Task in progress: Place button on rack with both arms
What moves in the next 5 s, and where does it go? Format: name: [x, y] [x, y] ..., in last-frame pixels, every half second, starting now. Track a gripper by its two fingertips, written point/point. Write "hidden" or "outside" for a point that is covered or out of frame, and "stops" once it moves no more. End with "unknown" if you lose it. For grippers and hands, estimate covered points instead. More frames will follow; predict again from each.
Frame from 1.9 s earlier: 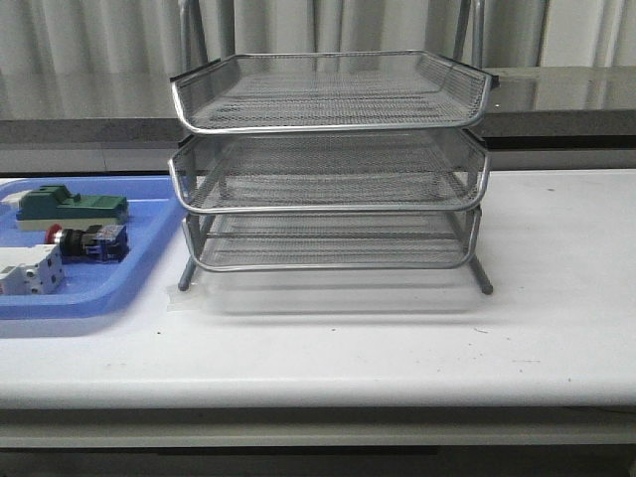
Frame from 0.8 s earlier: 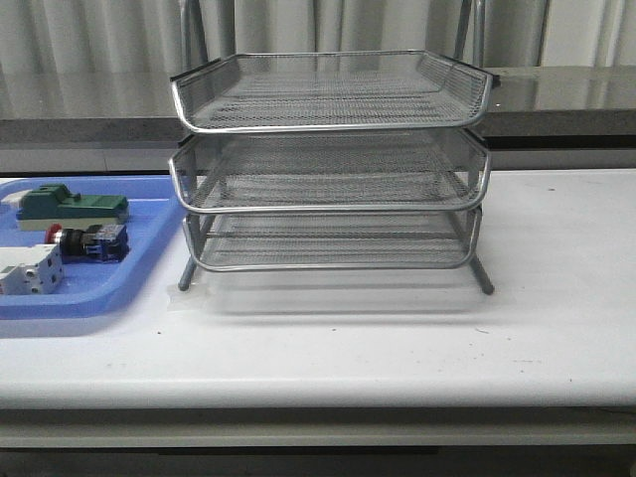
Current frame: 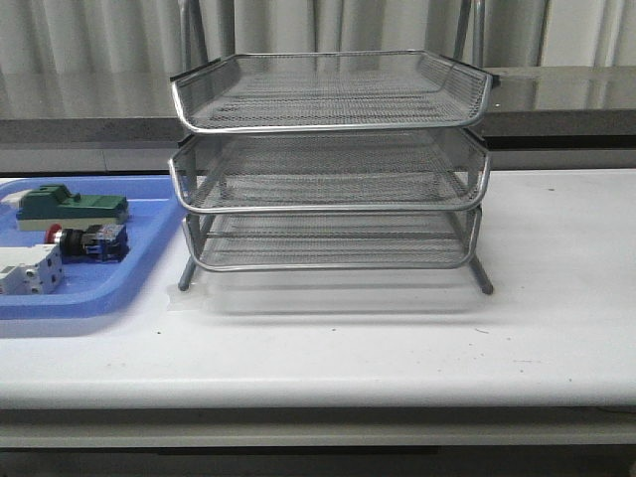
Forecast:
silver mesh tray: [330, 172] [330, 172] [330, 172] [330, 172] [330, 172] [329, 178] [327, 189] [327, 202] [329, 219] [330, 232] [330, 232]
robot's right gripper: outside outside [606, 150]/outside [512, 160]/[546, 203] [445, 188]/[471, 226] [412, 203]/[429, 227] [412, 220]/[427, 242] [447, 292]/[466, 320] [473, 311]/[504, 348] [485, 292]/[543, 342] outside

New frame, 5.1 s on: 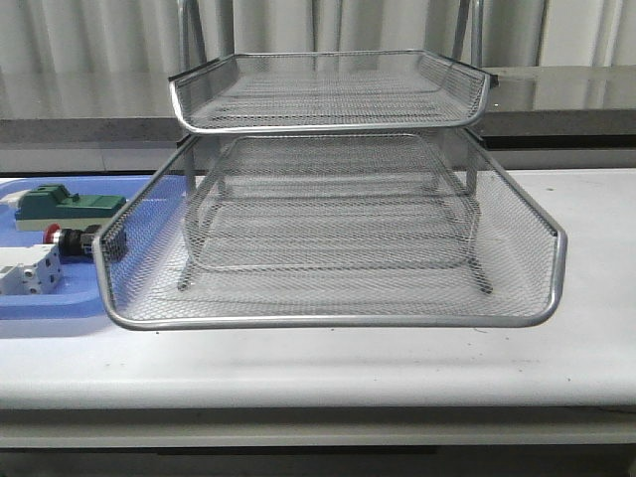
robot's left gripper: outside outside outside outside outside outside outside outside outside [31, 98]/[31, 99] [1, 102]/[57, 113]

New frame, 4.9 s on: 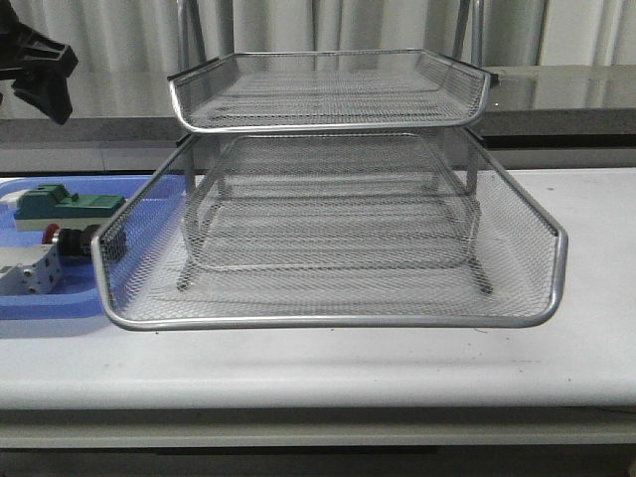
red-capped push button: [86, 243] [86, 243] [86, 243] [86, 243] [86, 243] [84, 243] [83, 182] [62, 94] [37, 30] [140, 53] [284, 147]
robot's left gripper: [2, 102]/[56, 113] [13, 114]/[63, 131] [74, 152]/[96, 172] [88, 203]/[99, 225] [93, 232]/[104, 254] [97, 242]/[105, 257] [100, 191]/[106, 202] [83, 94]/[93, 104] [19, 3]/[30, 14] [164, 41]/[168, 52] [328, 147]/[334, 165]

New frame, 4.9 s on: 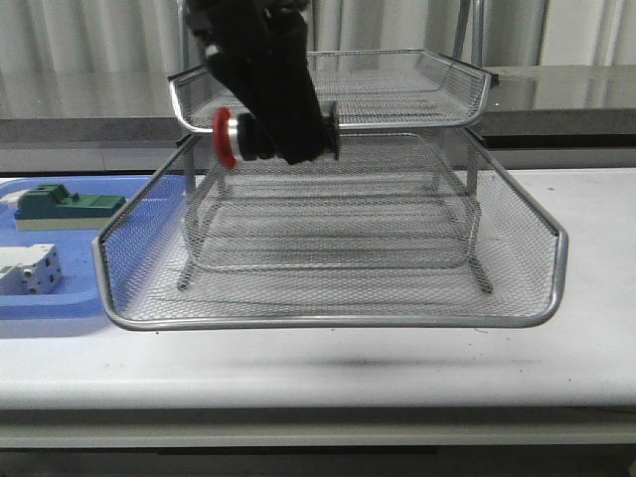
red-capped push button: [276, 134] [314, 197] [321, 220] stops
robot's left gripper: [304, 130]/[308, 147] [343, 192]/[351, 215] [343, 187]/[353, 217] [274, 54]/[293, 71] outside outside outside outside outside stops

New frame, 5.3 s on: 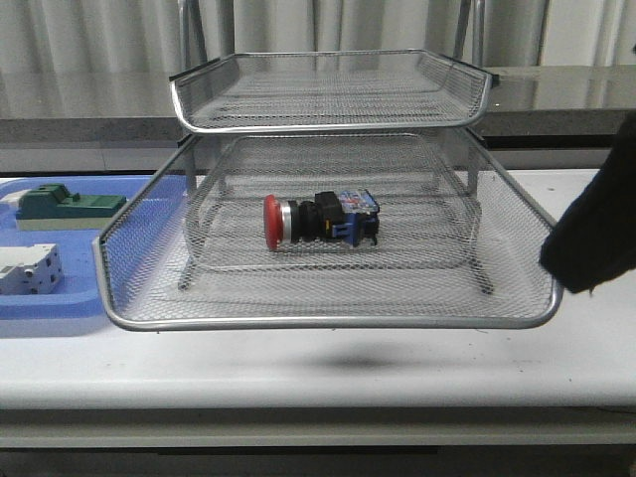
red-capped push button: [321, 220] [321, 220] [321, 220] [324, 197] [327, 161] stops
silver mesh tray: [330, 232] [330, 232] [330, 232] [330, 205] [330, 172] stops
robot's right gripper: [559, 275]/[559, 275] [435, 418]/[435, 418] [356, 409]/[356, 409] [350, 327]/[350, 327] [386, 262]/[386, 262] [404, 201]/[404, 201] [628, 101]/[628, 101] outside outside outside outside

